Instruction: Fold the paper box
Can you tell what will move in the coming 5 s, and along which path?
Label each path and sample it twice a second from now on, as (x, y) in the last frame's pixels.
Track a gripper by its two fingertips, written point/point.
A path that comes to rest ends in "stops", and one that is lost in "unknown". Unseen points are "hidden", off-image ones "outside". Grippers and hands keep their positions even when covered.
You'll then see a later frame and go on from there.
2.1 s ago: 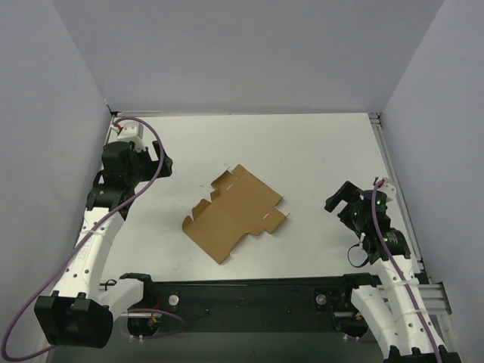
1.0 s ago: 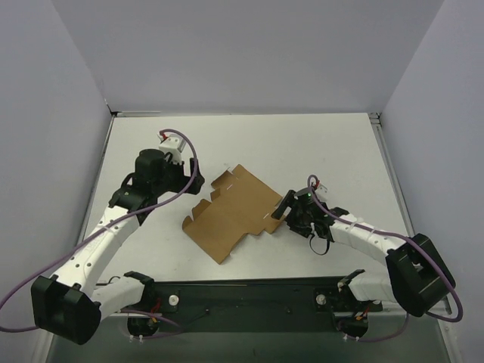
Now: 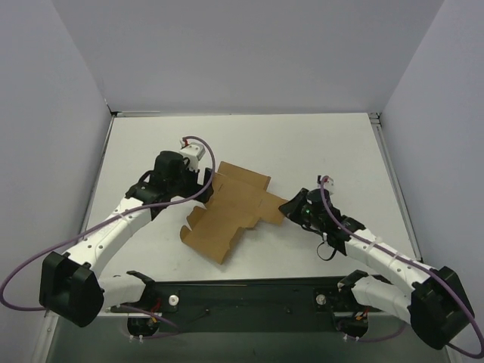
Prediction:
brown cardboard box blank: (229, 210) (231, 210) (233, 207) (235, 210) (238, 210) (256, 205) (261, 205) (265, 221) (265, 228) (265, 229) (268, 224)
robot's left gripper: (190, 183)/(213, 191) (188, 185)/(210, 190) (190, 185)/(211, 189) (192, 185)/(210, 187) (208, 182)/(209, 182) (211, 178)/(211, 178) (214, 182)/(214, 182) (222, 194)/(222, 194) (223, 197)/(223, 197) stops
robot's right gripper: (280, 208)/(280, 208) (280, 203)/(280, 203) (280, 201)/(280, 201) (278, 203)/(278, 203) (279, 203)/(279, 203) (290, 201)/(305, 203) (302, 195)/(323, 196) (280, 191)/(289, 205) (284, 179)/(285, 198) (280, 184)/(282, 200) (279, 195)/(279, 196)

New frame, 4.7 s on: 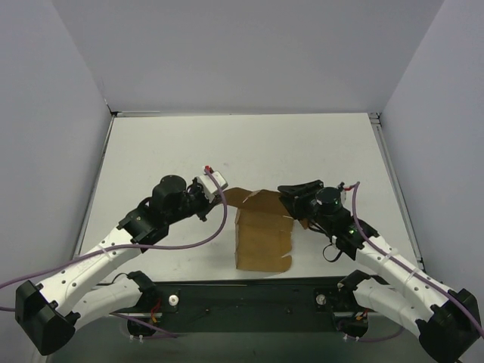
brown cardboard box blank: (265, 225) (271, 223) (277, 220) (284, 223) (290, 227) (292, 236) (288, 242) (273, 235) (269, 239) (268, 245) (262, 244)
robot's left gripper: (223, 197)/(223, 197) (225, 200)/(225, 200) (220, 192)/(233, 210) (224, 200)/(237, 216) (247, 202)/(260, 224) (258, 204)/(266, 225) (261, 208)/(261, 208) (246, 202)/(246, 202) (238, 205)/(238, 205) (240, 208)/(240, 208) (231, 184)/(241, 204)
robot's right gripper: (279, 189)/(280, 195) (277, 194)/(277, 194) (273, 198)/(273, 198) (276, 202)/(276, 202) (282, 204)/(282, 204) (284, 203)/(284, 203) (291, 192)/(296, 207) (294, 204)/(315, 204) (275, 208)/(294, 192) (270, 210)/(275, 203) (280, 216)/(280, 216)

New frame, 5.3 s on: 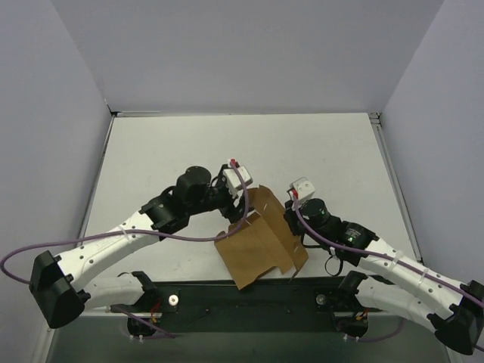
brown cardboard box blank: (262, 237) (262, 235) (261, 235) (260, 237) (261, 237) (253, 238) (246, 244) (246, 250) (247, 253) (242, 246) (241, 244)
robot's left gripper: (242, 187)/(254, 207) (249, 205)/(260, 220) (247, 201)/(256, 211) (255, 208)/(261, 214) (262, 218)/(268, 224) (233, 194)/(247, 201) (214, 179)/(230, 182) (228, 181)/(241, 184) (239, 201)/(246, 204) (243, 203)/(250, 208) (227, 189)/(238, 196)
robot's right gripper: (285, 214)/(285, 214) (288, 212)/(288, 212) (287, 212)/(287, 212) (285, 213)/(285, 213) (285, 213)/(285, 213) (279, 216)/(279, 216) (275, 221)/(275, 221) (271, 221)/(271, 221) (274, 220)/(274, 220) (272, 216)/(272, 216) (269, 218)/(269, 218)

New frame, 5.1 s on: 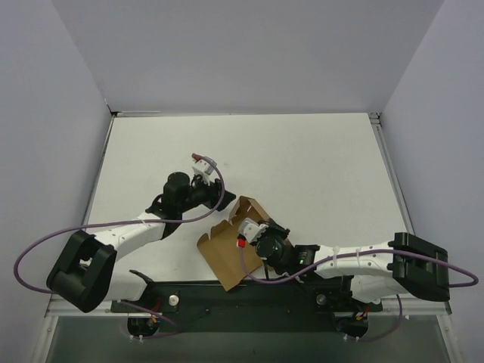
brown cardboard box blank: (241, 244) (240, 245) (239, 245) (235, 249) (234, 252) stops
robot's left gripper: (224, 189)/(236, 195) (209, 195)/(222, 200) (207, 193)/(220, 197) (202, 195)/(215, 199) (196, 204)/(210, 206) (203, 206)/(215, 210) (209, 209)/(220, 215) (212, 212)/(223, 219) (213, 212)/(224, 220) (213, 215)/(224, 223) (215, 222)/(226, 230)
robot's right gripper: (268, 219)/(268, 219) (261, 220)/(261, 220) (255, 218)/(255, 218) (246, 227)/(246, 227) (246, 230)/(246, 230) (247, 230)/(247, 230) (248, 229)/(248, 229) stops

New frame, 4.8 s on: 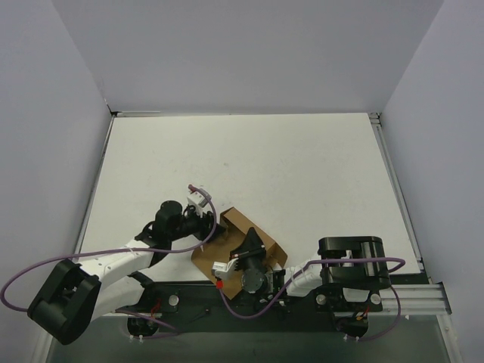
brown cardboard box blank: (237, 253) (237, 253) (237, 253) (241, 253) (245, 250) (242, 246) (240, 245) (242, 245) (247, 245) (252, 247) (253, 246)
robot's left gripper: (215, 221)/(226, 229) (217, 223)/(227, 231) (224, 219)/(232, 228) (229, 219)/(233, 223) (234, 220)/(236, 221) (221, 216)/(223, 217) (216, 218)/(218, 219) (218, 221)/(219, 221) (221, 221)/(223, 222) (224, 224)/(226, 225) (225, 225)/(226, 225)
robot's right gripper: (251, 228)/(251, 228) (250, 228)/(250, 228) (251, 229)/(251, 229) (253, 229)/(253, 229) (254, 227)/(257, 222) (269, 227)/(284, 218) (251, 226)/(268, 228) (249, 221)/(259, 230) (255, 219)/(263, 229) (261, 217)/(267, 224) (263, 218)/(265, 220)

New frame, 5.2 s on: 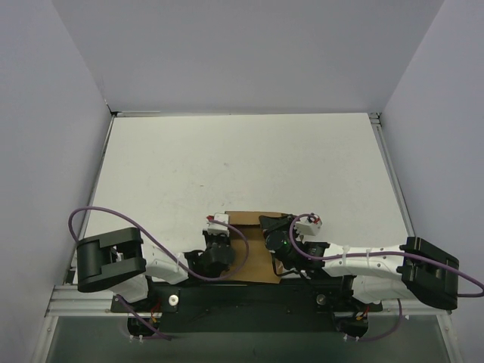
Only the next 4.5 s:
robot's right gripper: (262, 217)/(262, 217) (262, 219)/(262, 219) (263, 220)/(274, 228) (281, 214)/(292, 220) (272, 217)/(282, 222) (267, 213)/(275, 219) (265, 216)/(271, 221) (267, 217)/(268, 219) (272, 216)/(273, 217) (281, 228)/(288, 232)

